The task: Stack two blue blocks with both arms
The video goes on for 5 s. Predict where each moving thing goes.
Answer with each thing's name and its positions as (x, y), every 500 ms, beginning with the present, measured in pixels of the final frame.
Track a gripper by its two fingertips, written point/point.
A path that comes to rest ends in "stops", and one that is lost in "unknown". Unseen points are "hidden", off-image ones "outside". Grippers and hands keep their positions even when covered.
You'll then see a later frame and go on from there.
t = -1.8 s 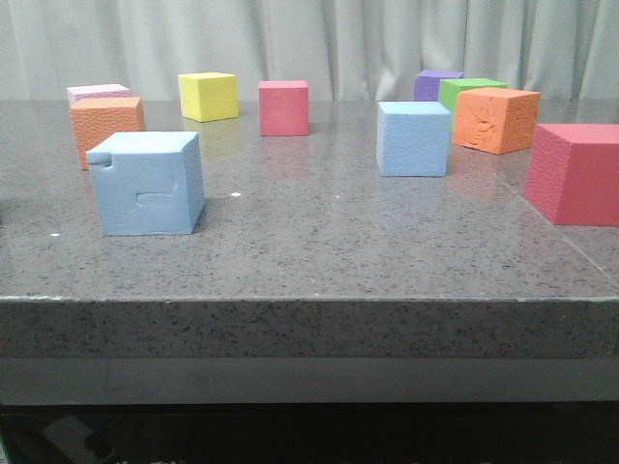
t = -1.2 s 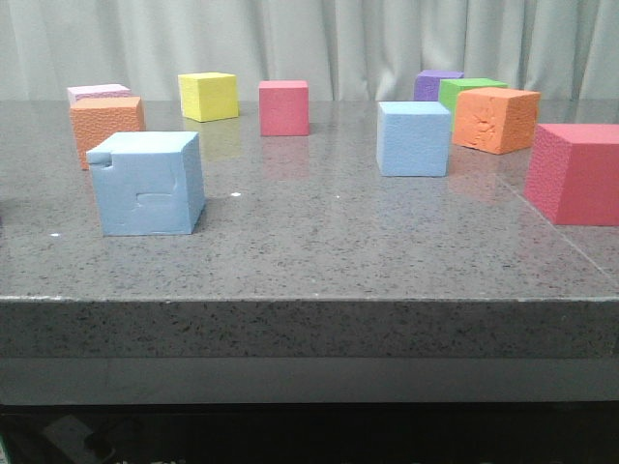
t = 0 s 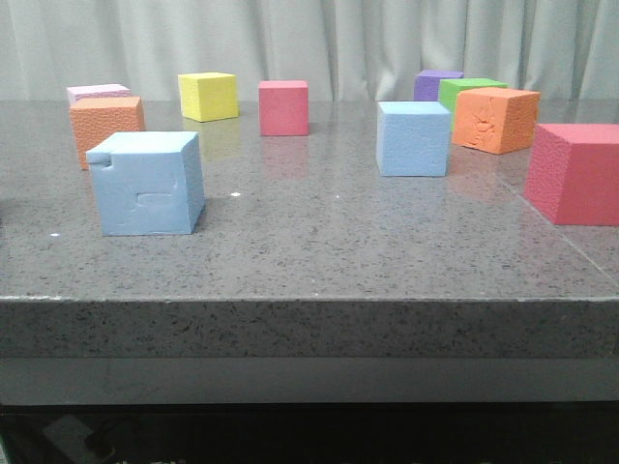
right gripper: outside outside outside outside outside outside outside outside outside (361, 86)/(453, 89) (364, 107)/(454, 109)

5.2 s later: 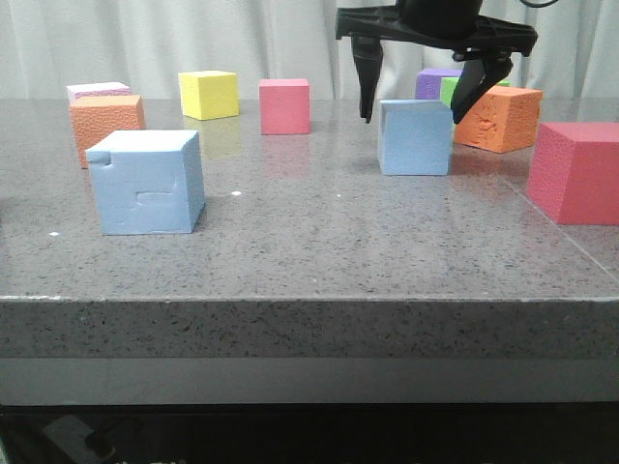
small blue block: (414, 138) (414, 136) (427, 63) (384, 55) (332, 94) (304, 159) (307, 166) stops
right gripper: (367, 122)/(456, 123) (381, 123)/(442, 116) (391, 42)/(464, 36) (346, 30)/(421, 24) (293, 70)/(367, 62) (265, 142)/(338, 132) (262, 148)/(342, 139) (252, 99)/(344, 104) (269, 73)/(326, 80) (292, 73)/(300, 79) outside

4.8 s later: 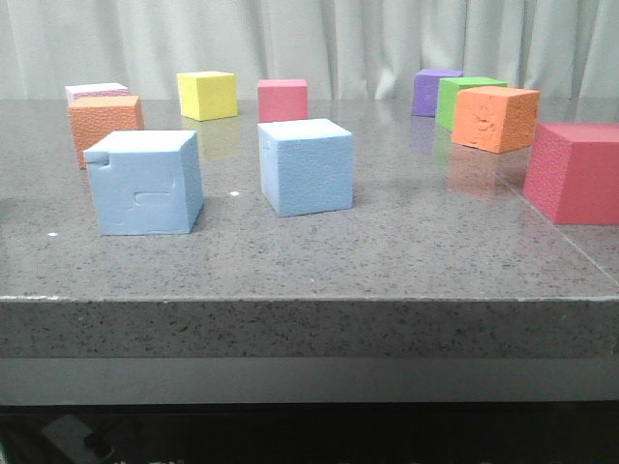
dented blue block: (147, 183) (147, 183) (147, 183) (147, 183) (147, 183) (147, 183) (147, 183) (147, 183) (147, 183) (161, 113) (190, 46)
left gripper: outside outside outside outside outside outside (66, 108)/(188, 94) (86, 147)/(209, 134) (95, 170)/(212, 157) (109, 91)/(213, 85) (117, 43)/(214, 41)

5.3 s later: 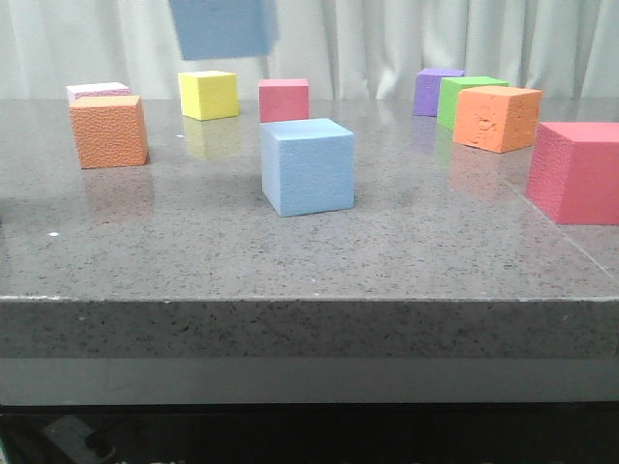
dented blue block: (223, 11) (297, 55) (301, 75) (301, 83) (302, 86) (304, 90) stops
left gripper: outside (249, 31)/(341, 22) (254, 53)/(346, 45) (254, 55)/(348, 45) (259, 45)/(358, 26) (264, 36)/(367, 7) outside outside outside outside outside

